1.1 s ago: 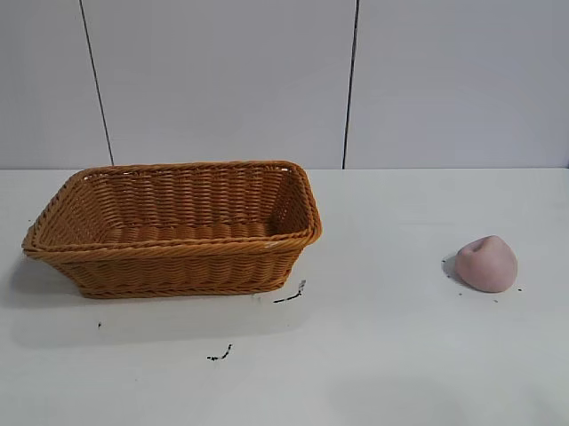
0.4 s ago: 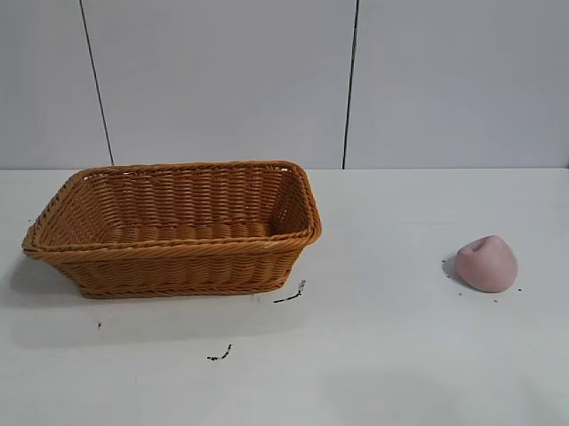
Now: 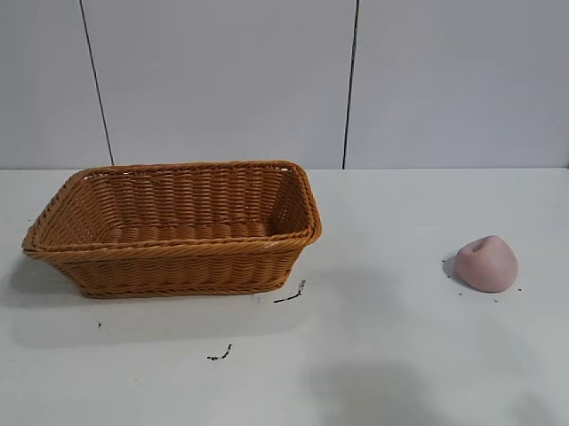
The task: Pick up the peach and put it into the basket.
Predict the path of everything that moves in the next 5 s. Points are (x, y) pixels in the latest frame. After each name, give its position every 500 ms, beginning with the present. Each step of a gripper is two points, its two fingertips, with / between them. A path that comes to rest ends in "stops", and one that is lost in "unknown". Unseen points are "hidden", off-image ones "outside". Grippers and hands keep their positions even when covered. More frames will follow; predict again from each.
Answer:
pink peach: (486, 264) (486, 264) (486, 264) (486, 264) (488, 239) (490, 194) (457, 129) (323, 70) (190, 133) (188, 181) (186, 229)
black robot gripper: outside outside (498, 219)/(567, 216) (468, 235)/(547, 231) (464, 225)/(529, 219) (482, 195)/(512, 185) (459, 140)/(466, 129) (326, 84)/(335, 73) (200, 129)/(217, 118) (210, 114)/(253, 104) (219, 99)/(289, 90)

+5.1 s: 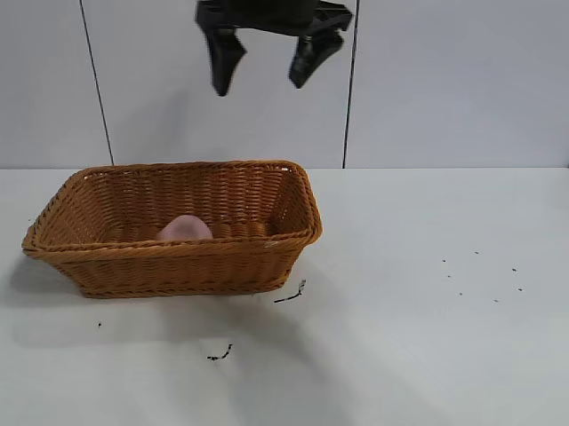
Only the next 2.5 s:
black robot gripper: (221, 95)/(298, 87) (350, 65)/(401, 58) (479, 36)/(503, 29) (561, 17)/(567, 11) outside outside

